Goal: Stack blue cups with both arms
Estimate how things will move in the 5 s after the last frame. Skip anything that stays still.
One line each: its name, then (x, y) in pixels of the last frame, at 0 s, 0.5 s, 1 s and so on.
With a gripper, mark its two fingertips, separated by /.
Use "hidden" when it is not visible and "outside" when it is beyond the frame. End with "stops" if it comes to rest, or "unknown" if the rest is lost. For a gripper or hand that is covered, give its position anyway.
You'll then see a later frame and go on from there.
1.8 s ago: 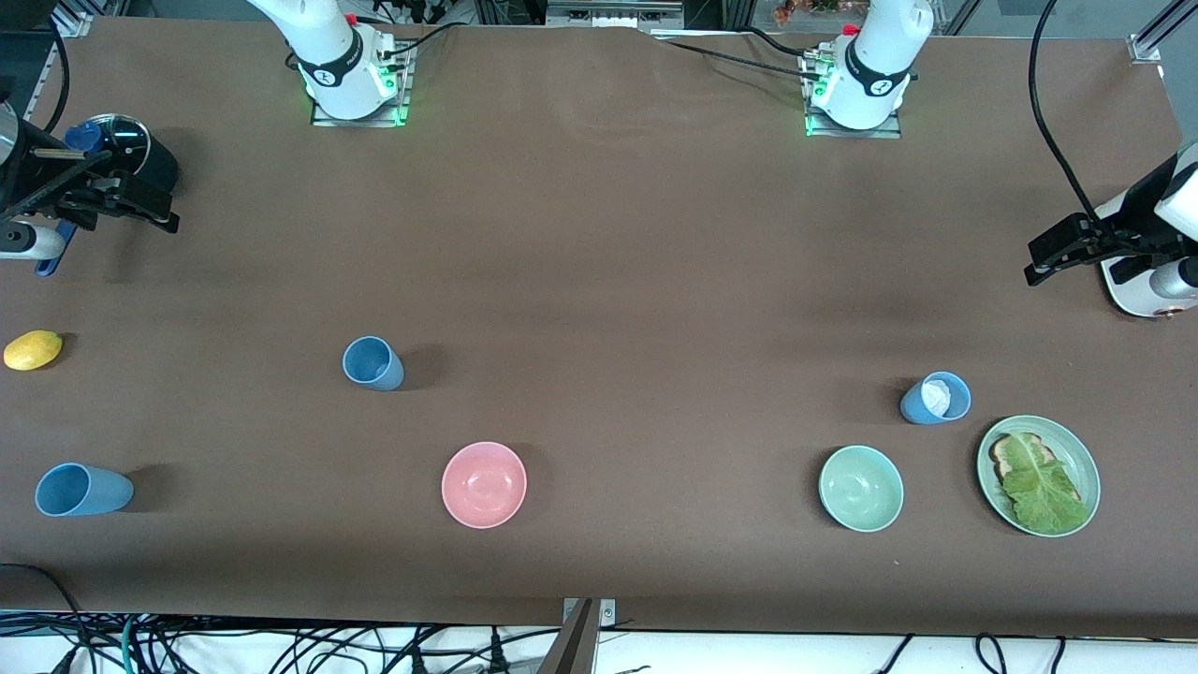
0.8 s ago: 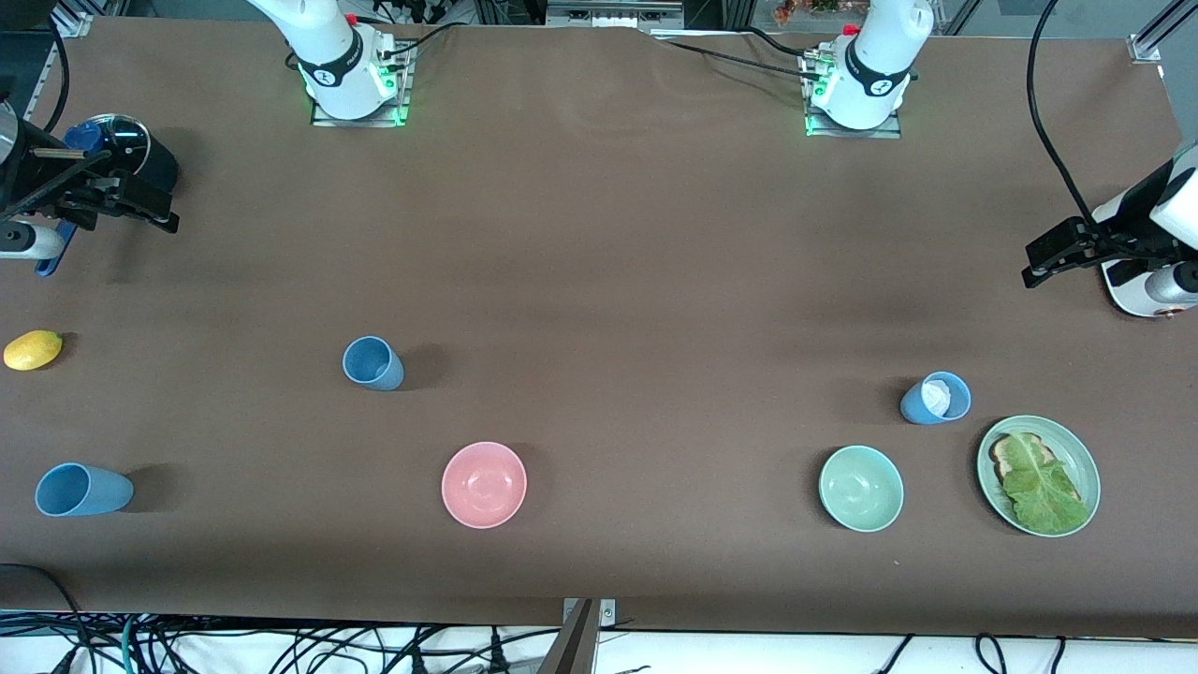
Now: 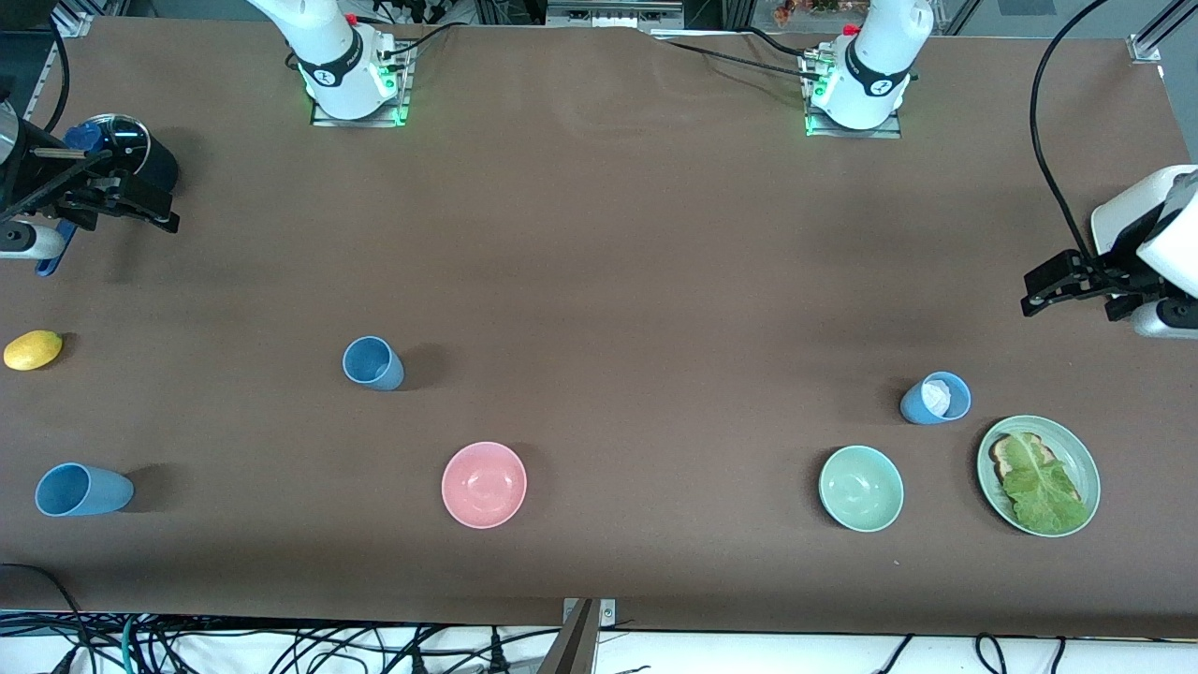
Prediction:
robot's left gripper: (1026, 308)/(1104, 312) (1008, 346)/(1081, 351) (992, 372)/(1062, 377) (985, 399)/(1052, 405) (982, 417)/(1046, 425) (959, 413)/(1019, 424) (962, 405)/(1020, 417) (954, 399)/(1011, 411) (948, 395)/(1004, 407) (943, 392)/(997, 403) (937, 394)/(990, 403)

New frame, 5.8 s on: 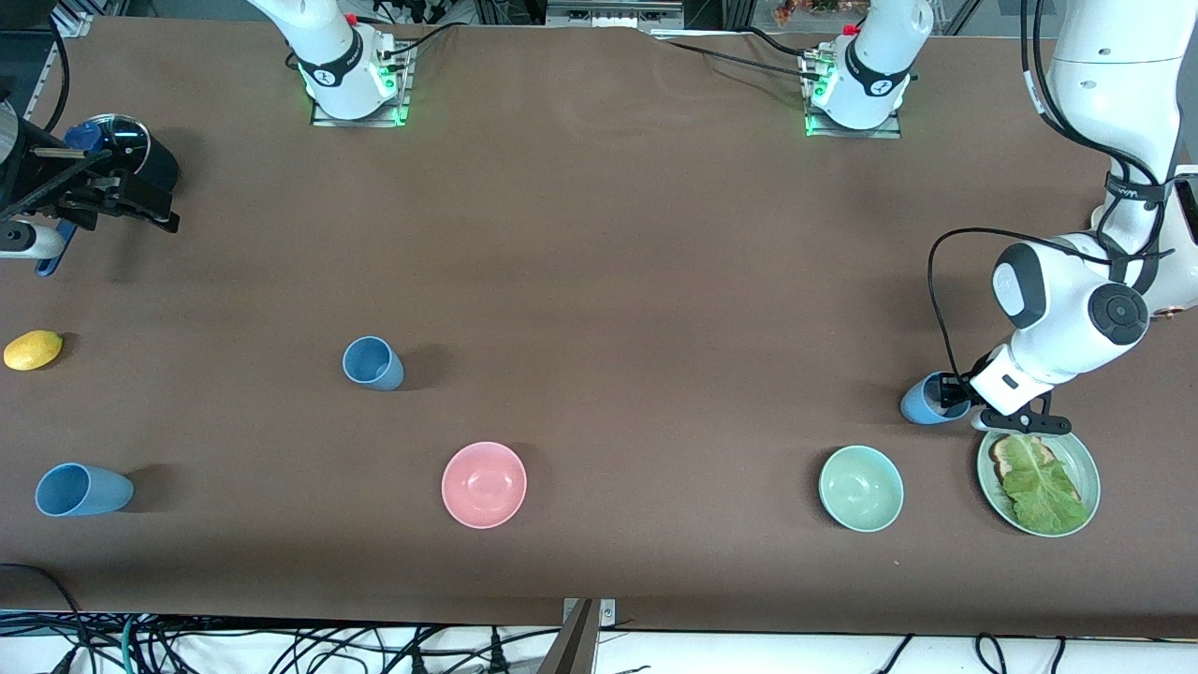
blue cup with white inside: (934, 399) (942, 402) (937, 393) (898, 380) (800, 356) (696, 322) (638, 311) (625, 322) (623, 330) stops
robot's left gripper: (944, 402)/(962, 404) (954, 407)/(957, 407) (981, 403)/(984, 404) (915, 383)/(918, 383) (817, 359)/(820, 359) (706, 313)/(709, 312) (649, 307)/(652, 306) (640, 317)/(643, 316) (637, 326)/(639, 324) (636, 330)/(640, 327) (626, 337)/(651, 322)
robot's right gripper: (97, 223)/(173, 226) (98, 223)/(173, 226) (98, 223)/(173, 226) (98, 223)/(173, 226) (98, 223)/(173, 226) (98, 223)/(173, 226) (98, 223)/(173, 226) (109, 228)/(184, 230) (255, 281)/(320, 287) (332, 345)/(386, 350) (361, 369)/(414, 370)

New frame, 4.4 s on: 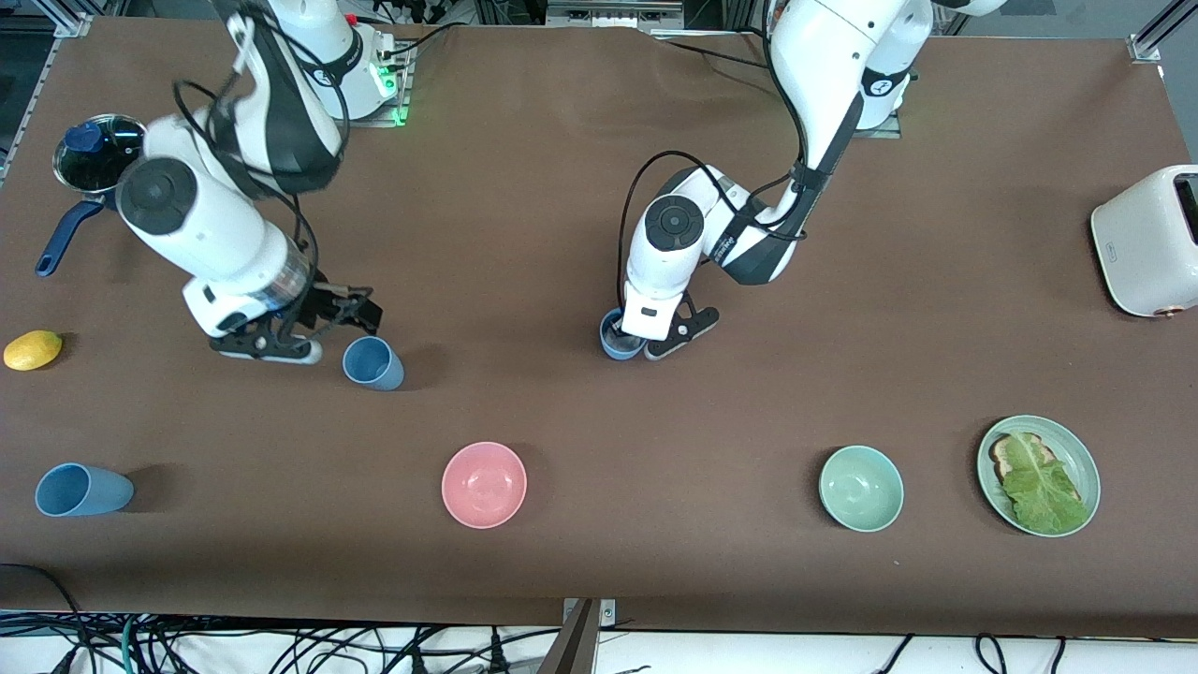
blue cup: (372, 363) (372, 363) (374, 365) (376, 367) (379, 368) (380, 369) (410, 366) (476, 348) (533, 330) (586, 313) (607, 296)
robot's left gripper: (637, 329)/(639, 327) (629, 334)/(646, 324) (623, 339)/(657, 318) (624, 326)/(659, 303) (619, 302)/(655, 278) (679, 308)/(724, 279) (779, 319)/(840, 297) (917, 312)/(986, 308) (982, 303)/(1055, 311) (992, 274)/(1068, 284) (987, 265)/(1063, 275)
robot's right gripper: (315, 327)/(371, 333) (359, 366)/(413, 368) (363, 377)/(415, 379) (367, 376)/(418, 378) (383, 372)/(408, 373) (391, 369)/(394, 369) (422, 365)/(424, 365) (485, 348)/(488, 348) (568, 303)/(571, 303) (612, 295)/(616, 295) (628, 286)/(631, 286)

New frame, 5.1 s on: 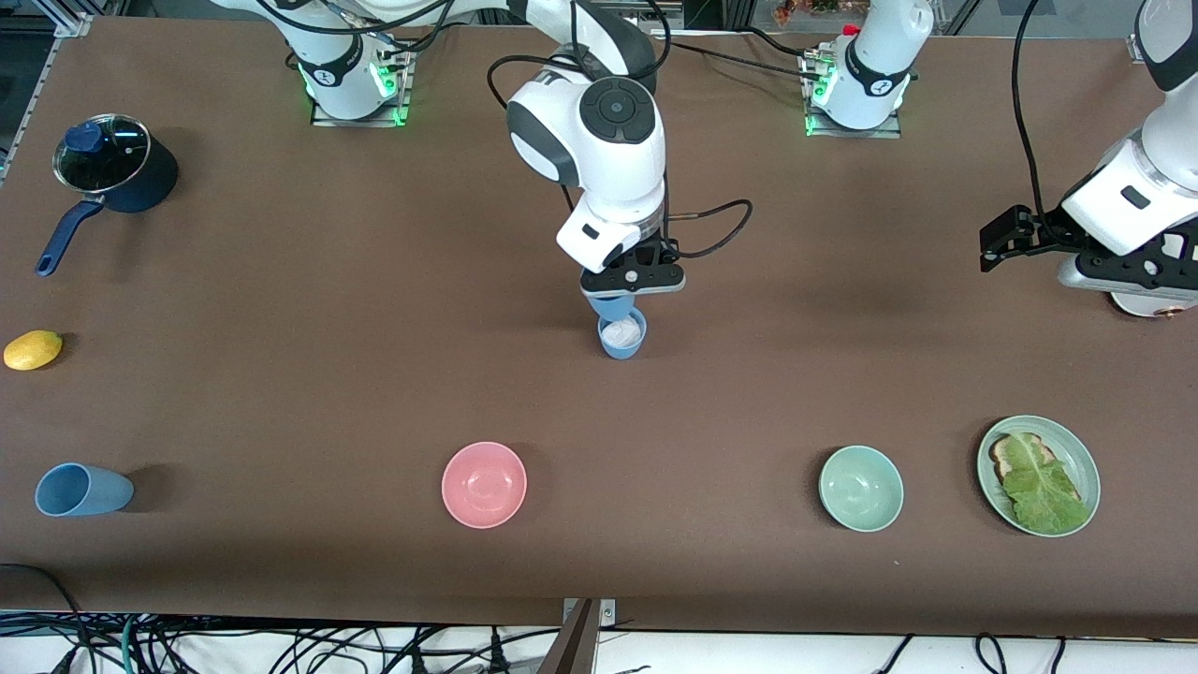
blue cup: (608, 294) (617, 292) (619, 293) (618, 295) (616, 298) (619, 306) (618, 316) stops
robot's left gripper: (986, 264)/(1062, 273) (995, 265)/(1069, 274) (997, 265)/(1072, 274) (998, 262)/(1073, 271) (997, 253)/(1073, 262) (1008, 249)/(1086, 258) (1017, 243)/(1098, 252) (1018, 242)/(1098, 251) (1018, 241)/(1098, 251) (1005, 240)/(1086, 251) (1004, 240)/(1084, 251)
robot's right gripper: (630, 284)/(633, 284) (639, 282)/(642, 282) (642, 283)/(644, 283) (639, 287)/(642, 286) (638, 290)/(641, 290) (640, 296)/(643, 296) (636, 308)/(639, 308) (636, 310)/(638, 310) (620, 322)/(638, 321) (562, 316)/(622, 314) (497, 333)/(560, 333)

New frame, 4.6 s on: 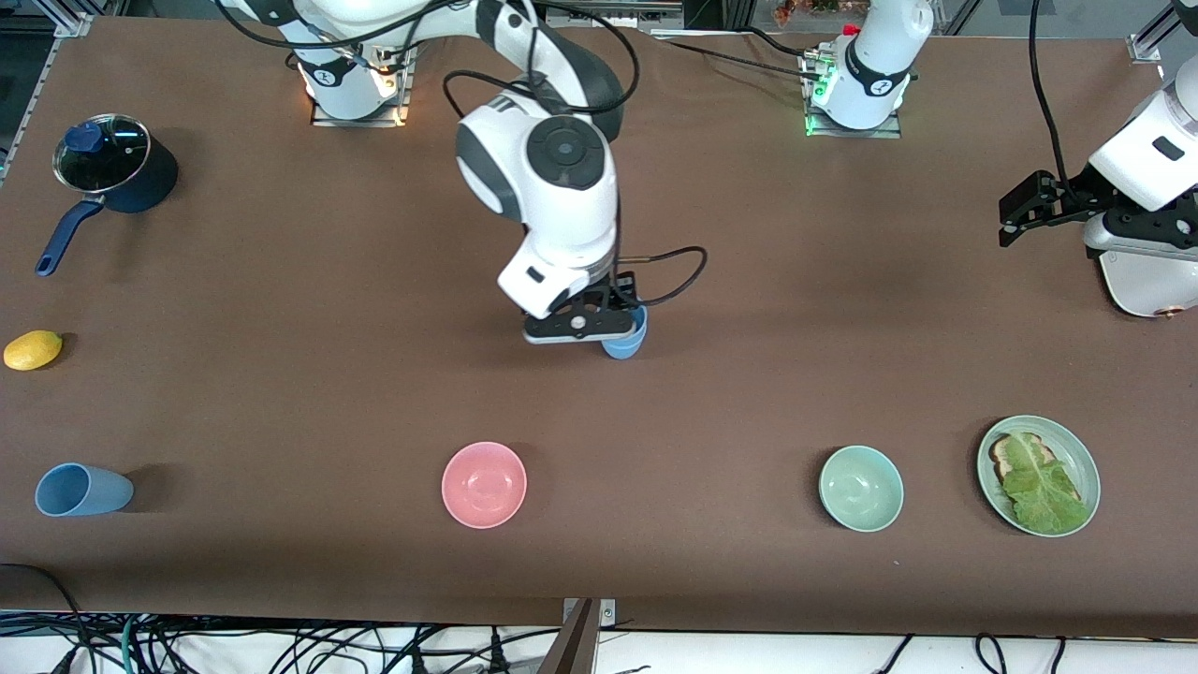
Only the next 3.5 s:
robot's right gripper: (548, 321)/(609, 319) (483, 339)/(546, 339) (396, 365)/(461, 368) (270, 360)/(336, 367) (179, 319)/(243, 334) (107, 246)/(176, 260) (64, 196)/(139, 209) (60, 208)/(133, 218)

